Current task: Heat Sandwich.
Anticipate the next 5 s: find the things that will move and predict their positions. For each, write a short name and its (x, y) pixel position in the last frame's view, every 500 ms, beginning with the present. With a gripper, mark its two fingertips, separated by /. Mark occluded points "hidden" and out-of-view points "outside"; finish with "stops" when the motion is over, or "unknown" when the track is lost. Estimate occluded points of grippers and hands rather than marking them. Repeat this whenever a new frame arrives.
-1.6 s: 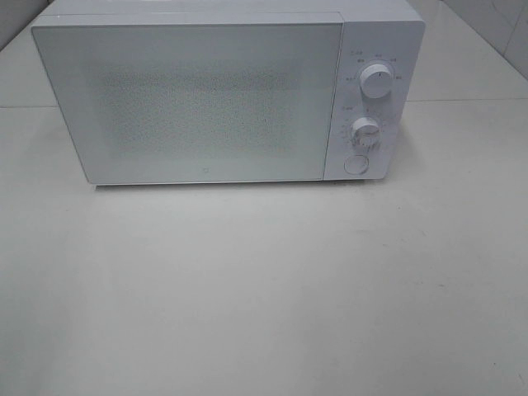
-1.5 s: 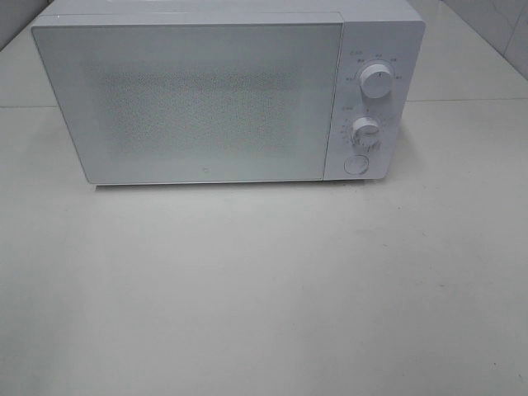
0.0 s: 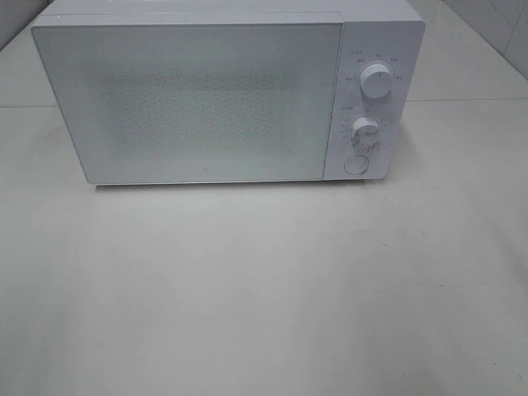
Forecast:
right gripper: outside (502, 76)/(508, 59) (453, 136)/(456, 99) (391, 171)/(404, 136) (372, 181)/(386, 151) (353, 191)/(368, 167) (378, 173)/(383, 187) (392, 169)/(392, 191) (382, 173)/(383, 180) (367, 168)/(367, 175) (358, 163)/(358, 169)

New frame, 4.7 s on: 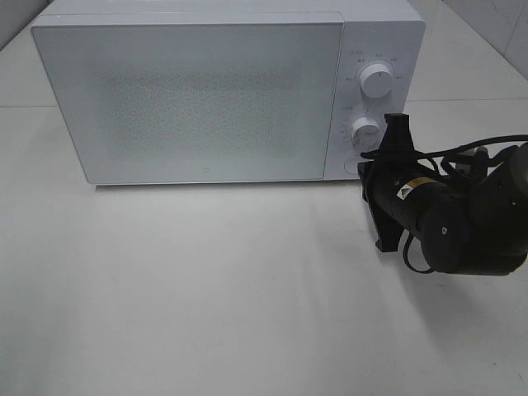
white microwave door: (198, 102) (198, 102) (198, 102) (190, 130) (152, 159) (122, 181) stops
right gripper: (361, 166)/(361, 172) (356, 162)/(356, 167) (351, 162)/(352, 167) (351, 161)/(351, 167) (351, 161)/(352, 167) (351, 162)/(352, 167) (348, 170)/(349, 176) (352, 191)/(353, 196) (370, 227)/(369, 232) (390, 240)/(390, 245) (398, 230)/(397, 236)

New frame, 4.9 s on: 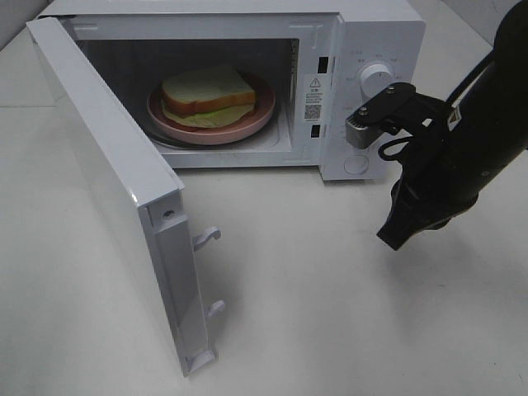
pink plate: (211, 110) (211, 110) (211, 110) (211, 110) (211, 110) (211, 110) (211, 110) (211, 110) (222, 110) (224, 111) (224, 115)
sandwich: (208, 97) (208, 97) (208, 97) (208, 97) (208, 97) (208, 97) (208, 97) (208, 97) (220, 97) (224, 97) (225, 102)
right gripper: (398, 231)/(398, 236) (401, 226)/(396, 236) (405, 221)/(394, 237) (387, 205)/(375, 226) (336, 174)/(330, 200) (285, 143)/(285, 174) (246, 125)/(249, 158) (235, 128)/(236, 164) (235, 133)/(236, 149) (236, 135)/(238, 144) (245, 137)/(247, 146)

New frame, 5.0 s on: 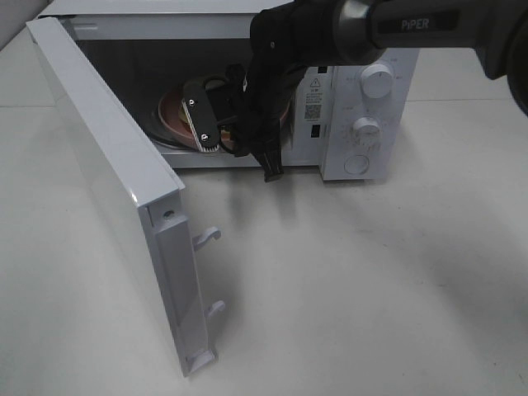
pink plate: (224, 115) (216, 121) (215, 127) (229, 138) (257, 158) (291, 180) (332, 205) (398, 204) (469, 201) (516, 196) hidden
sandwich: (225, 102) (218, 107) (217, 112) (232, 123) (261, 142) (295, 162) (337, 185) (405, 186) (477, 182) (525, 176) hidden
right gripper: (245, 137)/(247, 146) (252, 139)/(253, 148) (263, 142)/(264, 151) (283, 153)/(285, 162) (318, 173)/(320, 182) (362, 200)/(364, 210) (408, 229)/(409, 238) (460, 235)/(461, 245) (501, 234)/(503, 244) (515, 232)/(516, 242) (511, 242)/(512, 251)

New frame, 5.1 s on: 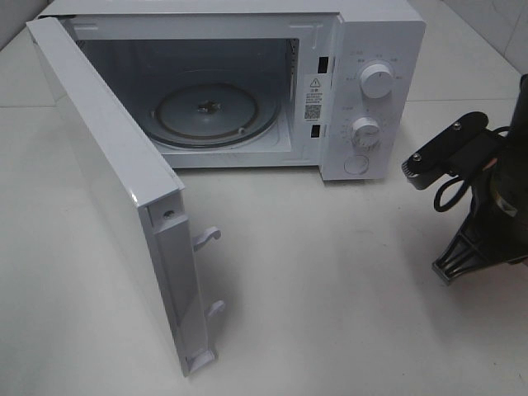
right gripper: (510, 243)/(512, 252) (512, 248)/(512, 258) (502, 255)/(501, 264) (496, 268)/(488, 276) (503, 262)/(480, 278) (512, 246)/(472, 265) (523, 232)/(503, 228) outside outside outside outside

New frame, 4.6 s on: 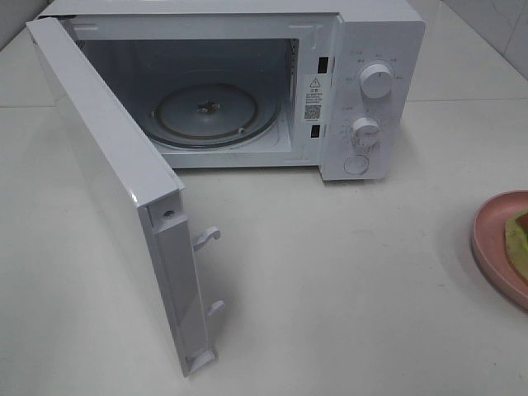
left gripper: outside outside outside outside outside outside outside outside outside (23, 119)/(25, 135) (25, 154)/(30, 175)

